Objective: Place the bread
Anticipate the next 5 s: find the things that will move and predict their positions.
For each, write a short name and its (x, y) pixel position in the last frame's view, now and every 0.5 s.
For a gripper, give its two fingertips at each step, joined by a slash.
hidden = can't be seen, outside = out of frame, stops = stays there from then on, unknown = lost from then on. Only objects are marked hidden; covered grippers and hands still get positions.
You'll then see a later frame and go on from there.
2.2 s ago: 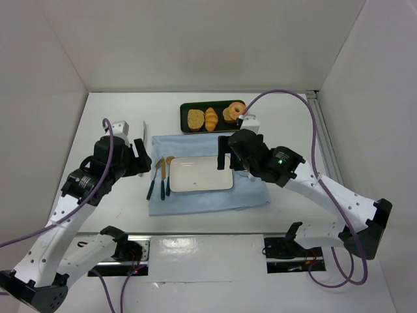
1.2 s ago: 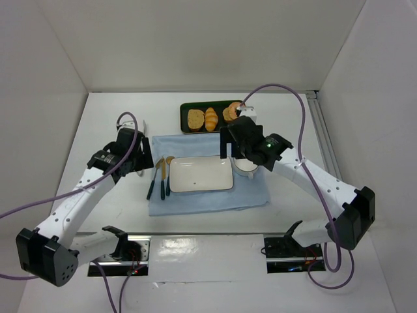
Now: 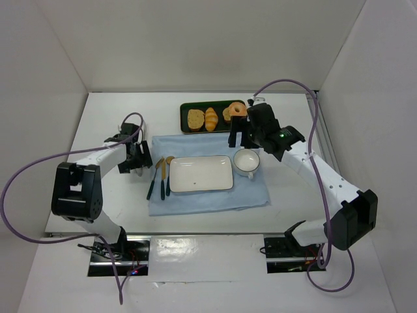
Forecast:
metal tongs: (136, 147) (136, 147) (136, 147) (136, 146) (137, 139) (139, 129) (153, 123) (168, 123) (174, 120) (177, 126) (178, 130)
robot's left gripper: (130, 171)/(148, 166) (130, 166)/(147, 161) (129, 161)/(146, 156) (131, 159)/(143, 156) (130, 149)/(142, 145) (131, 138)/(144, 134) (146, 133)/(160, 130) (161, 130)/(173, 128) (168, 130)/(179, 127) (171, 134)/(181, 132) (172, 139)/(181, 136)
robot's right gripper: (229, 140)/(253, 141) (232, 139)/(255, 140) (233, 138)/(256, 139) (235, 137)/(258, 139) (234, 137)/(256, 139) (234, 138)/(257, 139) (235, 139)/(258, 140) (238, 137)/(260, 139) (241, 132)/(263, 135) stops

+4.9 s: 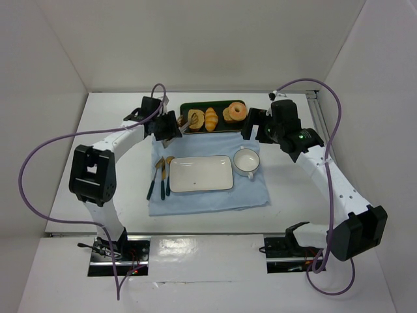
metal tongs: (178, 129) (179, 131) (180, 131) (178, 127) (174, 126) (175, 152) (177, 171) (178, 191) (178, 190) (183, 184) (177, 178)
slice of bread: (195, 119) (196, 119) (196, 118) (196, 114) (195, 107) (198, 134) (203, 154) (203, 177) (204, 176) stops
robot's left gripper: (171, 138)/(181, 135) (174, 140)/(181, 139) (178, 140)/(182, 139) (176, 135)/(180, 134) (174, 126)/(178, 125) (173, 162)/(177, 162) (172, 179)/(177, 180) (173, 200)/(178, 200) (172, 199)/(180, 200) (173, 191)/(182, 192) (169, 186)/(178, 187)
robot's right gripper: (242, 132)/(265, 135) (243, 131)/(266, 134) (244, 131)/(266, 134) (243, 131)/(265, 135) (242, 128)/(265, 132) (240, 107)/(262, 112) stops

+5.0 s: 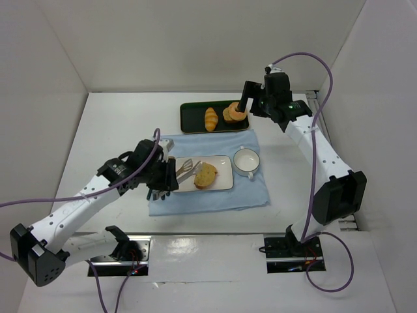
metal tongs: (177, 178) (154, 160) (136, 147) stops
robot's left gripper: (169, 186)/(178, 187) (148, 168)/(158, 168) (134, 155)/(143, 153) (130, 154)/(139, 151) (131, 160)/(139, 158) (135, 160)/(143, 157) (133, 159)/(145, 155) (129, 159)/(144, 155) (126, 161)/(141, 157) (122, 154)/(137, 149) (141, 138)/(155, 135)
robot's right gripper: (239, 106)/(261, 110) (238, 111)/(260, 115) (239, 115)/(261, 119) (239, 116)/(261, 119) (239, 115)/(261, 119) (240, 110)/(262, 114) (240, 109)/(261, 113) (240, 109)/(261, 114) (239, 109)/(261, 114) (239, 110)/(260, 114) (239, 113)/(260, 117)

